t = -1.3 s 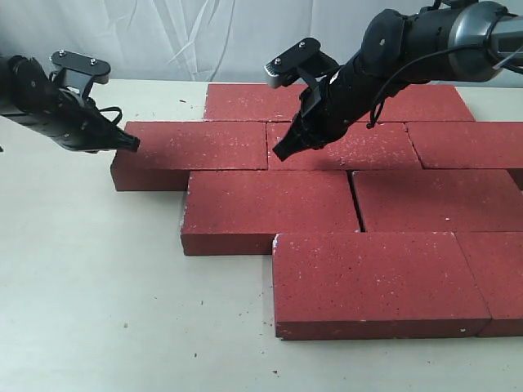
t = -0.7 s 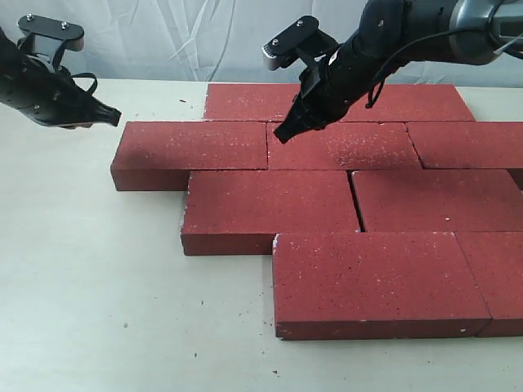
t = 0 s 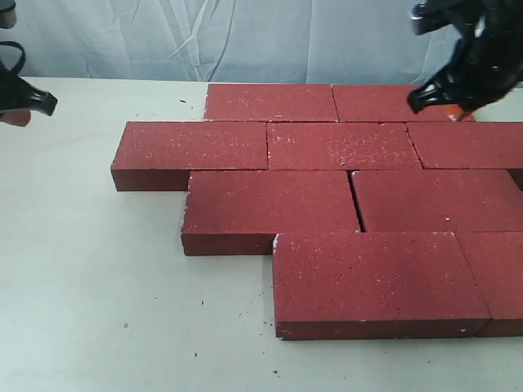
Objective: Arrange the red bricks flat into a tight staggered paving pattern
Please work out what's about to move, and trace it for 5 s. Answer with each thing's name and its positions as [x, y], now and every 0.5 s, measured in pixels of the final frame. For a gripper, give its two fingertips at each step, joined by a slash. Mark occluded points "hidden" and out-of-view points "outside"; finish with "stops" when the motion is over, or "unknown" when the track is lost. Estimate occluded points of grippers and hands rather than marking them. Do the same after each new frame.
robot's left gripper: [27, 118]/[27, 118] outside outside outside outside outside outside outside stops
robot's right gripper: [451, 113]/[451, 113] outside outside outside outside outside outside outside outside outside outside

